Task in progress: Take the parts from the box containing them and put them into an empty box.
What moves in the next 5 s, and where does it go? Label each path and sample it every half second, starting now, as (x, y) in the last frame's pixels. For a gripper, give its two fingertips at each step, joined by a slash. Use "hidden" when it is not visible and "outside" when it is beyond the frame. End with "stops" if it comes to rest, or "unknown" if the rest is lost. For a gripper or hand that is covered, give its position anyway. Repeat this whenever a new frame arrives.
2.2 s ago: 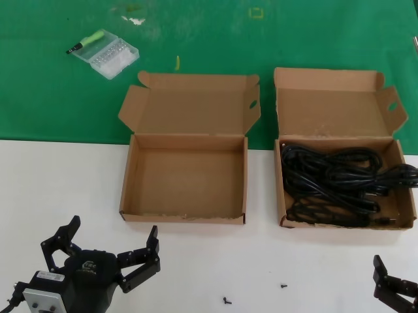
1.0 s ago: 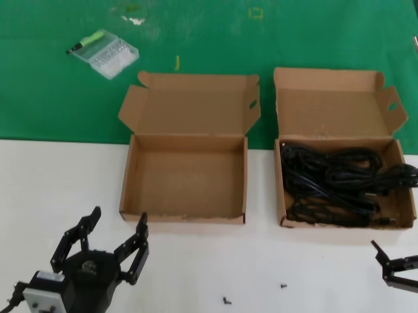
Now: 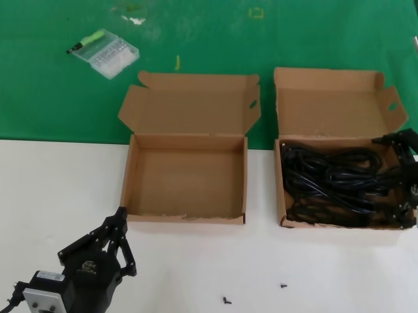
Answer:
bundled black power cord: (374, 177) (374, 177) (374, 177) (373, 175) (362, 121) (286, 100) (224, 122) (200, 147) (194, 156) stops
left gripper: (121, 208)/(125, 209) (121, 208)/(125, 209) (121, 208)/(125, 209) (121, 208)/(125, 209) (121, 208)/(125, 209) (121, 208)/(125, 209) (121, 208)/(125, 209) (121, 208)/(125, 209) (121, 208)/(125, 209) (114, 207)/(129, 209) (97, 210)/(141, 214)
right gripper: (374, 206)/(373, 141) (366, 196)/(367, 144) (368, 182)/(369, 165) (370, 180)/(369, 171) (362, 127)/(361, 118) (285, 106)/(284, 97) (223, 128)/(222, 118) (203, 151)/(203, 129) (209, 158)/(211, 106) (218, 170)/(232, 105) (238, 186)/(275, 125)

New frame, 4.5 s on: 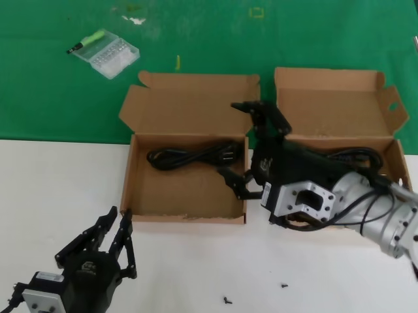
left gripper: (114, 207)/(129, 209) (97, 210)/(141, 214) (81, 214)/(148, 221) (72, 218)/(149, 227) (69, 220)/(148, 228) stops
right gripper: (218, 170)/(232, 105) (238, 186)/(275, 125) (265, 202)/(323, 152) (303, 222)/(373, 189) (347, 245)/(408, 228) (366, 256)/(417, 244) stops

